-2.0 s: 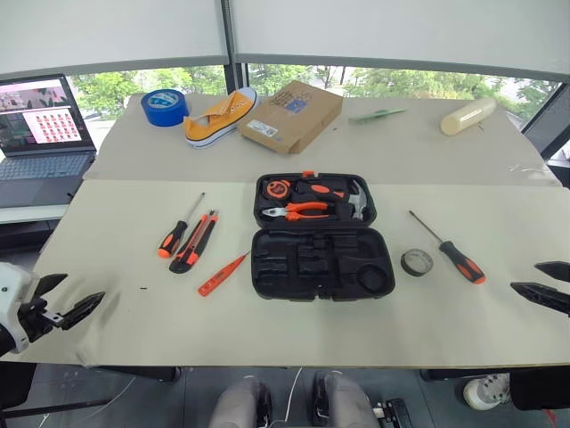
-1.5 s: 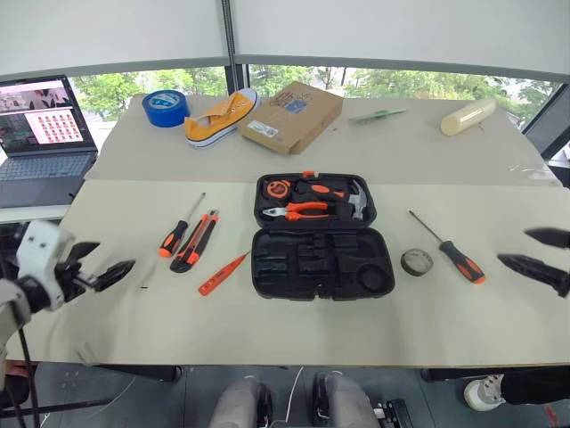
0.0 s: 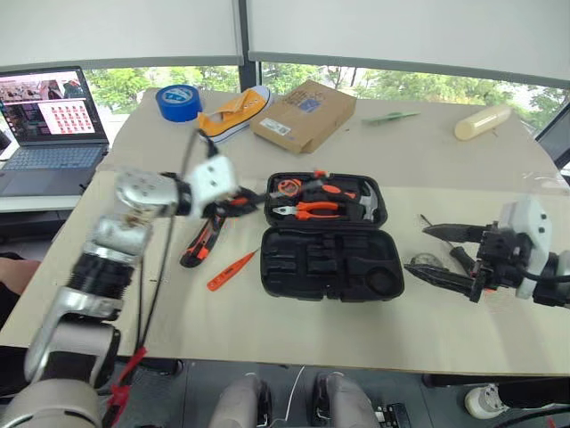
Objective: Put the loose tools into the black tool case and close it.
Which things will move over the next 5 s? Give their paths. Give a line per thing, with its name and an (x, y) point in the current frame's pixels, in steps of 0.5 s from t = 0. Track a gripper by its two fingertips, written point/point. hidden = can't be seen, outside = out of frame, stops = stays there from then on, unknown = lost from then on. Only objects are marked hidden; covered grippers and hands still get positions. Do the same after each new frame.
black and orange screwdriver: (253, 200) (309, 231) (316, 237) (317, 237) (318, 237) (321, 239) (313, 238) stops
black and orange screwdriver: (460, 255) (458, 253) (461, 256) (463, 257) (463, 257) (463, 258) (454, 252) (451, 248) (447, 242) (373, 225) (344, 247)
black electrical tape roll: (427, 267) (424, 265) (427, 267) (429, 267) (429, 267) (430, 268) (421, 264) stops
left gripper: (253, 196)/(256, 208) (295, 230)/(295, 237) (301, 235)/(300, 242) (307, 234)/(306, 240) (313, 234)/(313, 238) (327, 241)/(326, 245) (250, 226)/(254, 266) (257, 242)/(258, 286) (253, 236)/(258, 281) (264, 235)/(266, 280) (268, 236)/(270, 281)
right gripper: (422, 230)/(403, 266) (436, 243)/(411, 276) (440, 237)/(413, 268) (440, 236)/(413, 268) (440, 237)/(413, 268) (441, 236)/(414, 267) (531, 275)/(494, 291) (492, 262)/(468, 274) (465, 254)/(455, 260) (394, 223)/(389, 239) (363, 232)/(362, 255)

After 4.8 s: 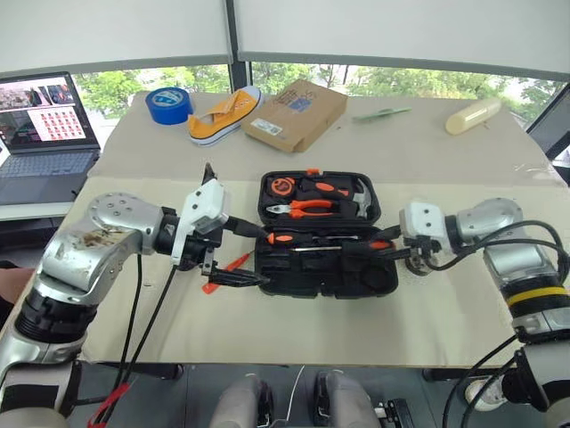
orange voltage tester pen: (226, 273) (226, 273) (224, 273) (222, 274) (222, 275) (228, 272) (227, 271) (223, 269) (250, 252) (288, 243) (301, 255)
left gripper: (269, 236)/(271, 281) (268, 236)/(269, 280) (266, 233)/(268, 277) (258, 231)/(263, 272) (167, 257)/(189, 286) (155, 237)/(183, 265) (183, 244)/(202, 264) (212, 261)/(220, 271) (243, 250)/(248, 258) (279, 240)/(280, 248) (291, 249)/(295, 262)
right gripper: (367, 237)/(366, 255) (357, 223)/(355, 255) (344, 230)/(341, 250) (335, 236)/(332, 242) (358, 207)/(353, 231) (364, 200)/(359, 238) (367, 202)/(358, 241) (372, 204)/(357, 242) (385, 218)/(369, 253) (388, 233)/(372, 267) (386, 237)/(369, 270)

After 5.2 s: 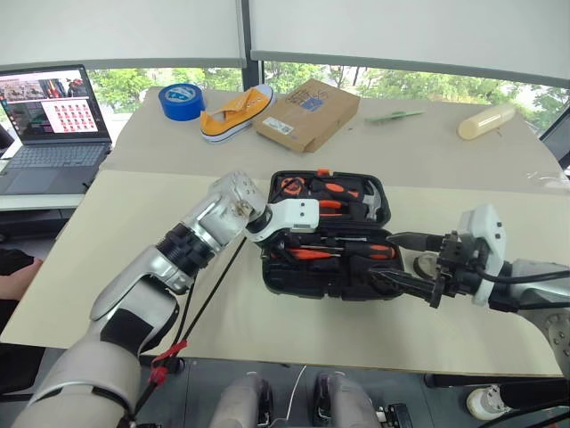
orange and black utility knife: hidden (208, 236) (206, 237) (208, 237) (199, 240) (210, 235) (202, 235) (214, 220) (310, 268) (310, 279) (314, 280)
left gripper: (290, 247)/(298, 266) (294, 245)/(295, 253) (306, 248)/(305, 252) (302, 254)/(302, 259) (228, 227)/(236, 237) (149, 238)/(181, 252) (193, 243)/(204, 251) (204, 223)/(216, 235) (287, 262)/(292, 280) (284, 268)/(288, 286) (297, 248)/(297, 277)
right gripper: (386, 238)/(368, 271) (389, 243)/(370, 275) (390, 237)/(371, 268) (390, 236)/(371, 267) (372, 223)/(358, 257) (345, 220)/(338, 256) (345, 232)/(334, 268) (355, 232)/(342, 266) (401, 245)/(380, 277) (400, 250)/(376, 278) (396, 250)/(372, 278)

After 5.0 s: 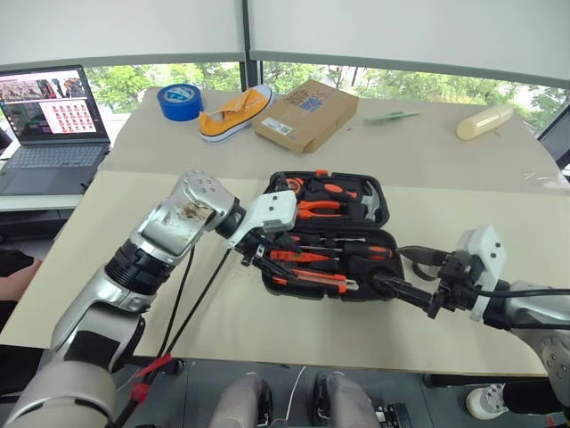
black electrical tape roll: (428, 267) (429, 267) (429, 267) (429, 267) (429, 267) (429, 267) (425, 265) (431, 265) (430, 259) (381, 271) (379, 280)
left gripper: (297, 247)/(297, 277) (297, 267)/(300, 276) (302, 270)/(304, 278) (304, 273)/(305, 280) (305, 276)/(305, 283) (308, 259)/(307, 265) (268, 218)/(270, 262) (274, 231)/(277, 276) (276, 236)/(278, 284) stops
right gripper: (396, 250)/(372, 278) (394, 251)/(370, 279) (394, 252)/(370, 280) (394, 253)/(370, 280) (394, 254)/(370, 281) (411, 253)/(384, 279) (456, 255)/(433, 285) (425, 268)/(403, 288) (422, 260)/(412, 267) (374, 273)/(362, 280) (369, 281)/(358, 315)

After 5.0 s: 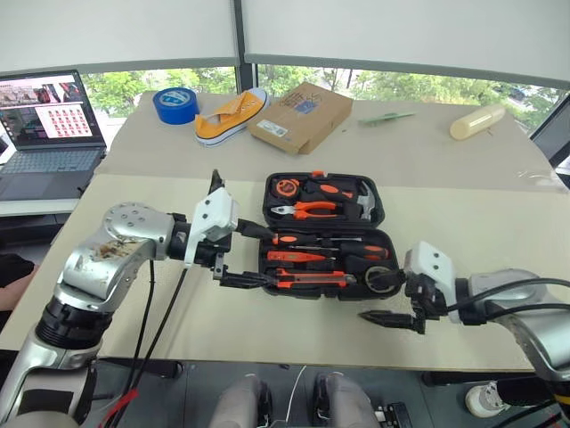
black tool case: (327, 236) (327, 237) (326, 239) (325, 265) (332, 274) (328, 274) (327, 273) (327, 260) (328, 223) (325, 241) (333, 261)
black and orange screwdriver: (314, 239) (314, 239) (313, 241) (311, 265) (316, 276) (312, 276) (312, 275) (311, 267) (312, 236) (307, 238) hidden
black and orange screwdriver: (343, 250) (343, 250) (340, 252) (341, 280) (348, 289) (345, 288) (344, 287) (343, 277) (342, 245) (335, 249) hidden
orange voltage tester pen: (299, 257) (299, 257) (297, 259) (293, 284) (301, 298) (297, 299) (297, 297) (297, 288) (299, 255) (292, 256) hidden
orange and black utility knife: (313, 279) (312, 280) (309, 282) (305, 312) (316, 326) (312, 326) (312, 325) (312, 312) (313, 276) (303, 278) hidden
black electrical tape roll: (379, 280) (379, 279) (378, 282) (379, 317) (391, 324) (388, 323) (387, 322) (387, 308) (382, 272) (372, 277) hidden
left gripper: (277, 237)/(279, 283) (247, 227)/(256, 244) (256, 243)/(256, 249) (252, 268)/(251, 274) (255, 264)/(260, 271) (250, 219)/(270, 228) (259, 218)/(268, 222) (258, 212)/(263, 216) (260, 178)/(263, 183) (238, 213)/(250, 223) (183, 212)/(208, 234)
right gripper: (369, 281)/(358, 315) (416, 218)/(403, 228) (392, 241)/(390, 245) (394, 267)/(392, 272) (400, 252)/(393, 259) (404, 217)/(381, 230) (385, 220)/(372, 226) (380, 211)/(373, 216) (388, 178)/(383, 185) (407, 206)/(393, 218) (429, 310)/(424, 326)

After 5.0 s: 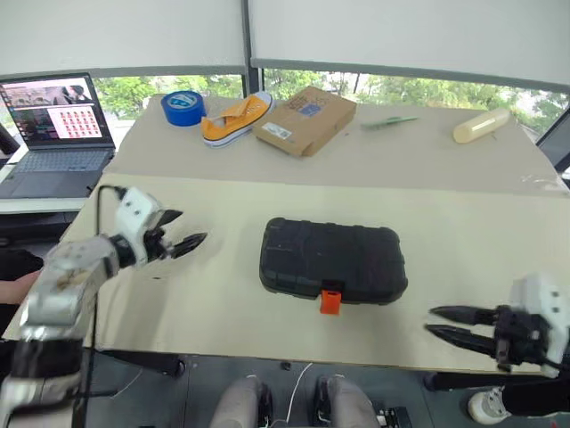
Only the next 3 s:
black tool case: (333, 261) (333, 256) (340, 253) (338, 253) (334, 251) (327, 246) (325, 246)
left gripper: (183, 212)/(208, 234) (247, 220)/(255, 230) (299, 217)/(301, 222) (357, 239)/(357, 244) (354, 256)/(353, 260) stops
right gripper: (429, 310)/(424, 326) (392, 285)/(388, 293) (392, 265)/(390, 267) (378, 284)/(376, 288) (362, 277)/(360, 281) (367, 259)/(365, 262) (379, 276)/(378, 279)

